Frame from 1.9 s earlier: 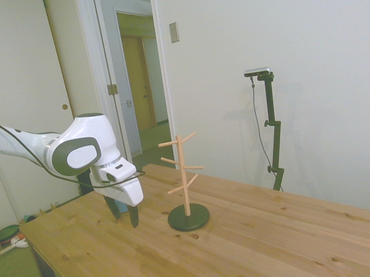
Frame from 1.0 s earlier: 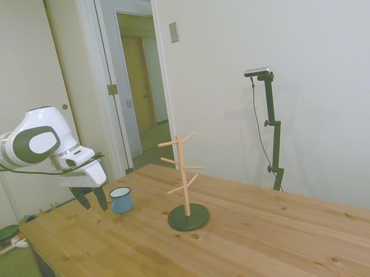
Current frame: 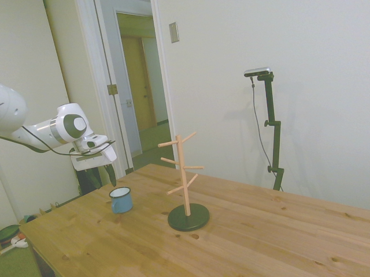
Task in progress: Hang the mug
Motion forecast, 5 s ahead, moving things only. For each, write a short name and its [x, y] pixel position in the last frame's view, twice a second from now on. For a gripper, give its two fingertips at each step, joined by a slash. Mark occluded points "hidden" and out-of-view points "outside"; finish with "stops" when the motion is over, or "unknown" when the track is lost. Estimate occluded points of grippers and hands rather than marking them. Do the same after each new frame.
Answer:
blue mug: [121, 201] [121, 201] [121, 201] [121, 201] [122, 201] [125, 201] [126, 202] [129, 199] [137, 189] [142, 179] [147, 168]
gripper: [114, 184]/[99, 187] [116, 188]/[102, 190] [118, 194]/[104, 196] [121, 198]/[106, 200] [122, 198]/[110, 200] [120, 198]/[114, 199] [119, 198]/[118, 199] [120, 197]/[120, 197] [129, 187]/[129, 187] [136, 174]/[136, 174] [140, 162]/[140, 162]

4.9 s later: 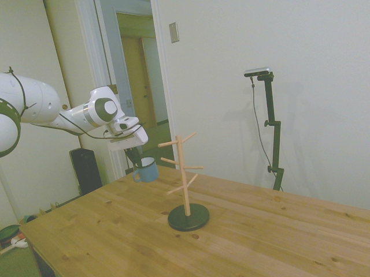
blue mug: [146, 170] [152, 159] [159, 154] [166, 153] [170, 154] [169, 153] [169, 153] [174, 155] stops
gripper: [139, 165]/[139, 165] [143, 153]/[142, 153] [152, 149]/[152, 149] [159, 149]/[158, 149] [164, 149]/[164, 149] [160, 148]/[160, 148] [162, 147]/[162, 147] [167, 149]/[167, 150] [166, 148]/[166, 148] [164, 146]/[164, 146] [168, 147]/[168, 147]

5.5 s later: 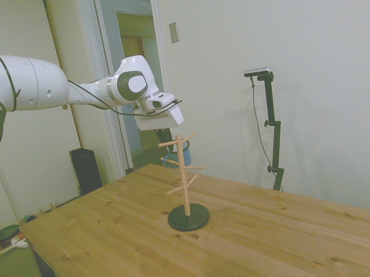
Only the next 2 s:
blue mug: [178, 154] [180, 156] [180, 157] [176, 165] [169, 177]
gripper: [170, 149]/[170, 149] [172, 151]/[172, 151] [173, 152]/[172, 152] [175, 153]/[172, 153] [178, 152]/[168, 152]

